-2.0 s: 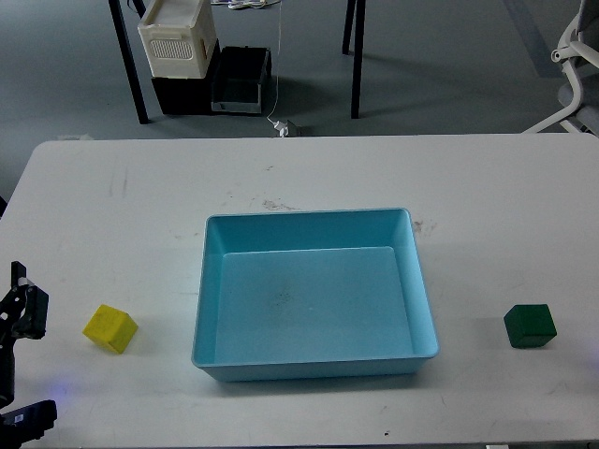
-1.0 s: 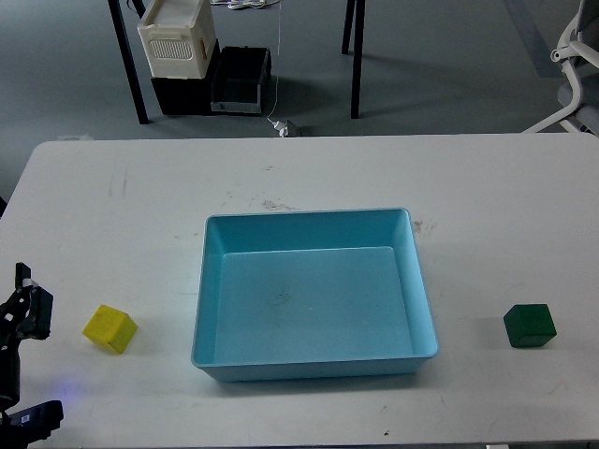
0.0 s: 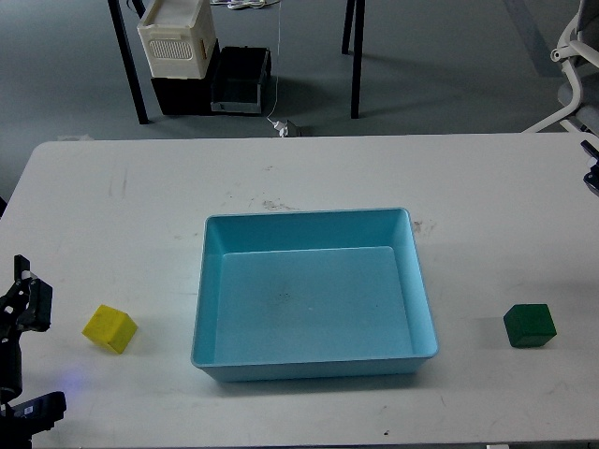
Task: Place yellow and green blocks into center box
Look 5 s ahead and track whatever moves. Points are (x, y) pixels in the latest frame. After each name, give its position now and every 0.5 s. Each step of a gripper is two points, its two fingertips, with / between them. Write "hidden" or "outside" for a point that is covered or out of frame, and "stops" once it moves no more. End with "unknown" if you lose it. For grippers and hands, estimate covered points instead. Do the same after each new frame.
green block: (530, 326) (530, 326) (530, 326) (530, 326) (530, 326) (530, 326) (530, 326) (527, 326) (477, 257) (371, 278) (336, 308)
left gripper: (20, 256)/(28, 272) (21, 250)/(30, 266) (24, 242)/(33, 259) (26, 243)/(35, 259) (29, 244)/(38, 260) (33, 244)/(41, 260) (36, 245)/(45, 262) (38, 248)/(46, 264) (39, 248)/(48, 265) (45, 247)/(52, 264) (47, 243)/(56, 260)
right gripper: (585, 176)/(582, 142) (597, 193)/(581, 162) (525, 161)/(560, 204) (490, 242)/(550, 258) (493, 274)/(545, 284) (499, 302)/(540, 308) (502, 325)/(533, 327) (501, 327)/(516, 326) (461, 260)/(475, 258) (351, 286)/(366, 282) (315, 305)/(340, 300)

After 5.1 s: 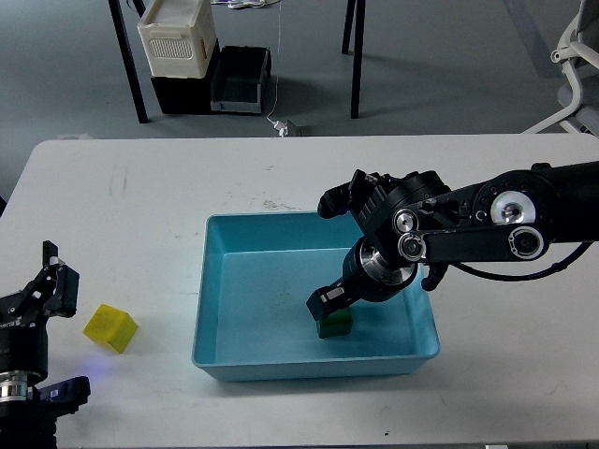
left gripper: (48, 242)/(56, 259) (54, 243)/(62, 260) (55, 240)/(64, 257) (55, 233)/(64, 250) (55, 228)/(63, 245) (53, 225)/(62, 242) (51, 211)/(59, 228) (44, 185)/(53, 203) outside outside (266, 25)/(231, 67)
right gripper: (312, 309)/(341, 303) (340, 167)/(391, 179) outside outside outside outside outside (578, 283)/(578, 258) (581, 281)/(582, 256) (578, 271)/(580, 246) (580, 271)/(582, 246)

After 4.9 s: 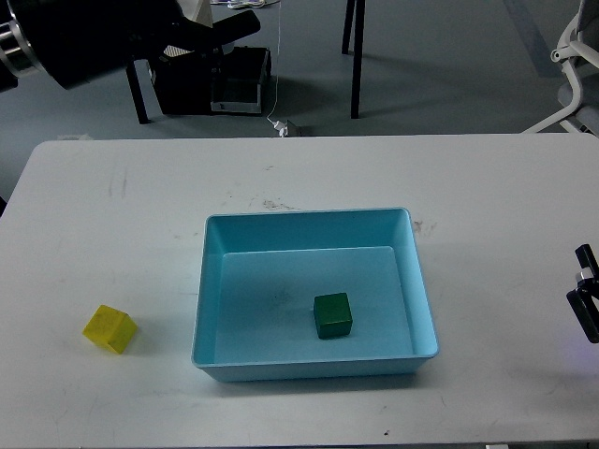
yellow block: (110, 329) (110, 329) (110, 329) (110, 329) (110, 329) (110, 329) (110, 328) (95, 297) (238, 251) (260, 287) (277, 291)
left gripper: (256, 21)/(221, 58) (271, 132)/(240, 166) (193, 273)/(170, 262) (161, 300)/(140, 289) (137, 321)/(118, 310) (133, 325)/(117, 315) (129, 327)/(116, 319) (113, 301)/(101, 299) (256, 254)/(245, 255) (279, 289)/(266, 289) (295, 292)/(283, 292)
right gripper: (580, 271)/(582, 246) (579, 275)/(581, 250) (575, 282)/(577, 258) (573, 282)/(574, 258) (571, 283)/(572, 259) (571, 283)/(572, 260) (571, 283)/(572, 260) (572, 283)/(573, 260) (577, 285)/(578, 262) stops

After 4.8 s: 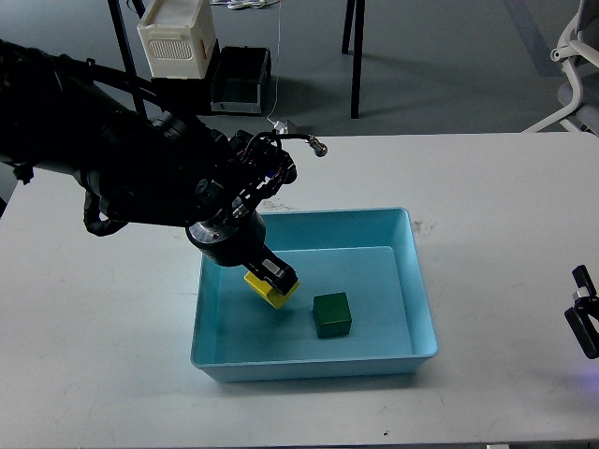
yellow block: (271, 285) (287, 299) (293, 294) (293, 292) (294, 286) (285, 284) (276, 284) stops
left gripper: (290, 287)/(278, 287) (303, 300)/(292, 301) (308, 294)/(298, 295) (308, 292)/(298, 293) (311, 286)/(296, 283) (323, 269)/(303, 263) (385, 201)/(351, 198) (390, 76)/(351, 91) outside outside (51, 0)/(62, 21)
right gripper: (577, 290)/(578, 267) (578, 290)/(579, 267) (578, 290)/(579, 267) (578, 292)/(579, 268) (579, 292)/(580, 268) (579, 292)/(580, 268) (579, 292)/(580, 268) (579, 291)/(580, 268) (581, 290)/(582, 267) (580, 281)/(581, 257) (581, 272)/(583, 248)

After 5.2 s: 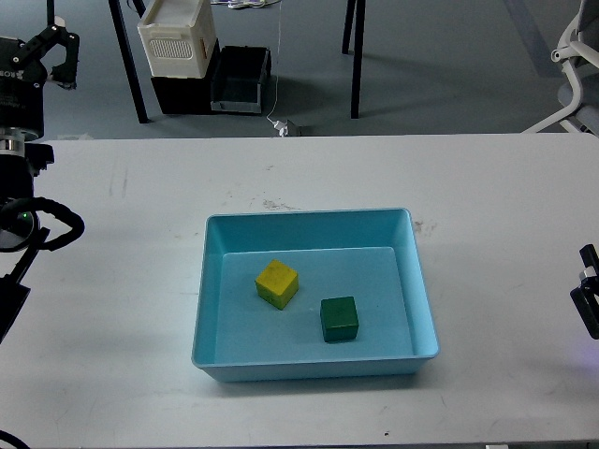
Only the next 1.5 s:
left gripper: (51, 0)/(62, 21) (32, 130)/(45, 153) (50, 234)/(61, 255) (65, 283)/(74, 302)
right gripper: (584, 270)/(586, 246) (596, 275)/(597, 252) (590, 284)/(591, 261) (577, 295)/(577, 272)

